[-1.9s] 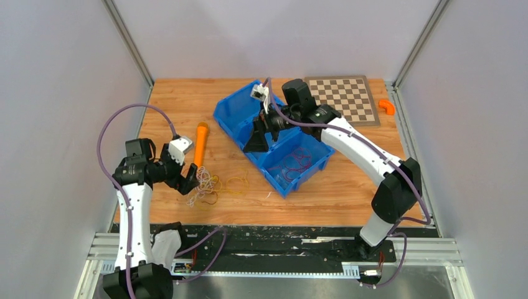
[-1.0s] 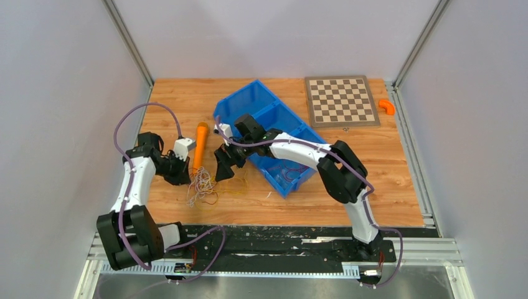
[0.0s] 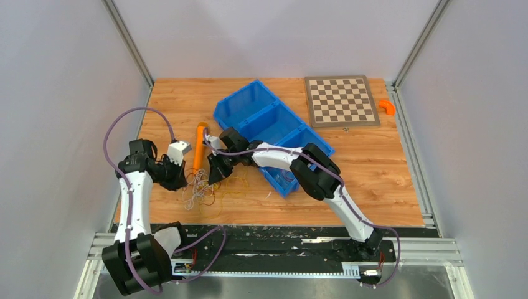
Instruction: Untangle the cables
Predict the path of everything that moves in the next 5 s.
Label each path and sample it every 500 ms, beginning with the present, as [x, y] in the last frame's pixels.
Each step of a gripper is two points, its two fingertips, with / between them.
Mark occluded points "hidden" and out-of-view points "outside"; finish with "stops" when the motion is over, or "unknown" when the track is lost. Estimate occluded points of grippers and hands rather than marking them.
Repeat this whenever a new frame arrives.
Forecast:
white cable: [199, 185] [192, 165] [196, 158] [197, 158] [196, 159] [196, 155] [185, 129] [172, 104] [165, 109] [160, 110] [158, 106]
white cable: [201, 184] [196, 169] [198, 165] [199, 165] [199, 165] [201, 168] [203, 176] [205, 182] [205, 183] [199, 183] [206, 179]
white cable: [196, 192] [194, 177] [195, 178] [196, 180] [196, 180] [194, 186] stops
red cable: [204, 190] [201, 178] [202, 178] [203, 179] [203, 179] [205, 182] [205, 186] stops
robot's left gripper: [187, 184]/[187, 184] [175, 153]/[187, 162] [174, 139]/[187, 139] [186, 150]/[193, 146] [193, 146]/[196, 144] [192, 128]/[192, 128] [173, 76]/[173, 76] [148, 21]/[148, 21] outside outside [128, 12]/[128, 12]
robot's right gripper: [210, 182]/[211, 181] [201, 152]/[202, 151] [205, 152]/[206, 151] [205, 151]/[205, 150] [203, 149]/[204, 149] [207, 158]/[207, 157] [218, 173]/[218, 172] [219, 178]/[219, 178] [219, 179]/[219, 178] [214, 187]/[220, 173] [182, 141]/[188, 121]

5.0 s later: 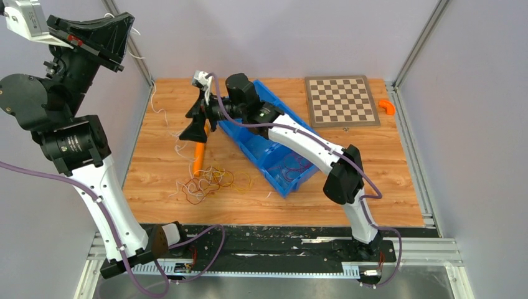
white cable: [158, 106] [155, 93] [121, 62] [149, 74] [172, 58] [171, 55] [175, 53] [179, 64] [182, 75] [202, 84] [261, 102]
robot's left gripper: [129, 13]/[129, 13] [128, 8]/[128, 8] outside [138, 12]/[138, 12] [168, 24]/[168, 24] [166, 20]/[166, 20] [168, 21]/[168, 21] [170, 23]/[170, 23] [177, 30]/[177, 30] [183, 53]/[183, 53] [250, 90]/[250, 90]
robot's right gripper: [180, 138]/[186, 118] [172, 149]/[173, 146] [198, 186]/[202, 176] [188, 136]/[196, 118] [177, 111]/[182, 99] [173, 123]/[179, 108] [176, 119]/[184, 107] [189, 123]/[196, 106] [180, 126]/[185, 116] [203, 115]/[203, 114] [257, 113]/[257, 113]

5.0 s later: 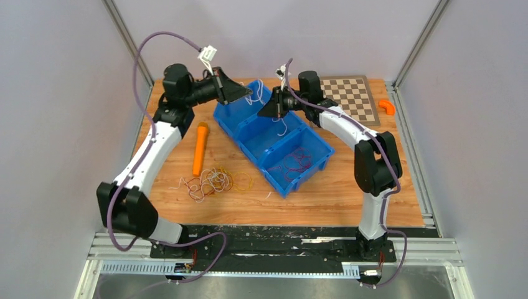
white cable: [266, 103] [262, 132] [263, 134] stops
robot's left gripper: [252, 91]/[252, 91] [265, 108]/[265, 108] [252, 110]/[265, 115] [209, 176]/[214, 190] [213, 180]/[212, 194] [215, 172]/[213, 183] [215, 173]/[213, 180] [215, 177]/[212, 185] [214, 176]/[211, 184] [214, 180]/[212, 185] [213, 181]/[212, 182]
robot's right gripper: [257, 114]/[258, 114] [270, 125]/[280, 121] [275, 119]/[286, 110] [228, 167]/[234, 155] [233, 171]/[242, 161] [235, 171]/[245, 160] [238, 165]/[247, 154] [241, 160]/[251, 151] stops

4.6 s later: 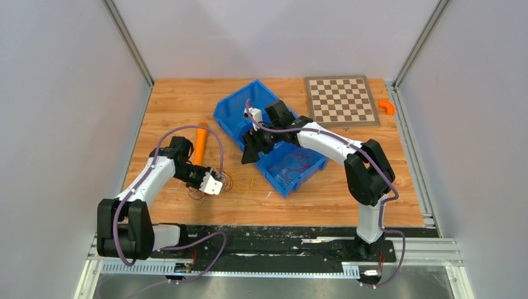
white cable: [214, 180] [212, 177] [211, 171] [211, 169] [211, 170] [209, 170] [203, 160] [196, 135] [198, 118] [206, 90] [216, 58]
yellow cable: [230, 181] [230, 182] [223, 181] [219, 180] [219, 180] [221, 181] [226, 186] stops
red cable: [205, 187] [205, 187] [208, 186] [210, 186] [211, 186] [213, 186] [216, 185] stops
robot's left gripper: [214, 181]/[212, 186] [212, 179]/[212, 179] [207, 161]/[207, 161] [209, 163]/[209, 163] [209, 162]/[209, 162] [209, 161]/[209, 161] [186, 147]/[200, 162] [194, 151]/[205, 159] [195, 152]/[208, 160] [198, 138]/[213, 152] [201, 158]/[209, 160]
robot's right gripper: [242, 163]/[252, 153] [242, 163]/[252, 153] [233, 157]/[238, 147] [217, 160]/[218, 151] [212, 162]/[212, 154] [209, 158]/[209, 158] [205, 149]/[205, 149] [192, 100]/[192, 100] [193, 65]/[193, 64] [191, 68]/[192, 67] [212, 17]/[212, 17]

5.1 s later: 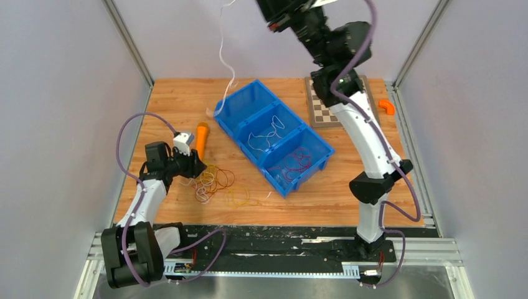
white cable: [224, 50] [241, 61] [258, 72] [269, 76] [267, 81] [266, 113] [266, 134] stops
yellow cable: [227, 186] [227, 186] [227, 186] [227, 186] [227, 186] [227, 186] [227, 186] [227, 186] [227, 186] [220, 174] [210, 155]
robot's left gripper: [199, 163]/[206, 166] [188, 158]/[204, 164] [184, 151]/[202, 158] [180, 152]/[200, 157] [179, 152]/[199, 157] [179, 151]/[199, 156] [186, 157]/[203, 162] [187, 159]/[204, 162] [186, 162]/[204, 163] [185, 159]/[203, 161] [195, 132]/[210, 149]
robot's right gripper: outside outside [266, 54]/[267, 54] [283, 56]/[284, 55] [281, 36]/[281, 36] [276, 88]/[276, 88] [265, 133]/[275, 124] [242, 190]/[244, 173] [243, 208]/[243, 201] [227, 181]/[227, 180] [213, 122]/[213, 121]

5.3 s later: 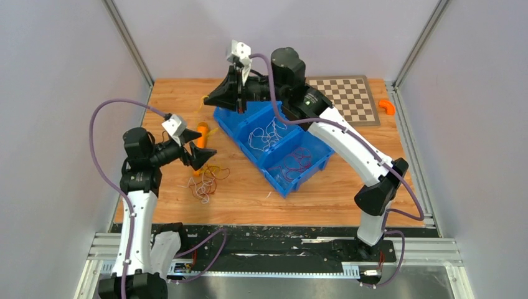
white cable: [201, 188] [201, 188] [202, 187] [202, 187] [203, 187] [202, 187] [202, 187] [202, 187] [202, 187] [203, 171] [207, 173]
yellow cable: [208, 148] [213, 128] [221, 139] [226, 173] [228, 185] [227, 186] [224, 181] [219, 173] [215, 165] [217, 139] [217, 147]
robot's left gripper: [202, 135]/[216, 150] [205, 161]/[207, 162] [202, 152]/[202, 152] [201, 165]/[201, 165] [203, 169]/[203, 169] [203, 170]/[203, 170] [203, 170]/[203, 170] [202, 167]/[202, 167] [199, 171]/[199, 171] [193, 178]/[193, 178] [178, 161]/[195, 167]
robot's right gripper: [205, 101]/[205, 100] outside [233, 99]/[233, 99] [260, 184]/[259, 169] [234, 179]/[234, 168] [218, 184]/[219, 180] [210, 182]/[213, 176] [208, 186]/[211, 182] [208, 166]/[208, 166] [203, 107]/[203, 107] [201, 111]/[201, 111]

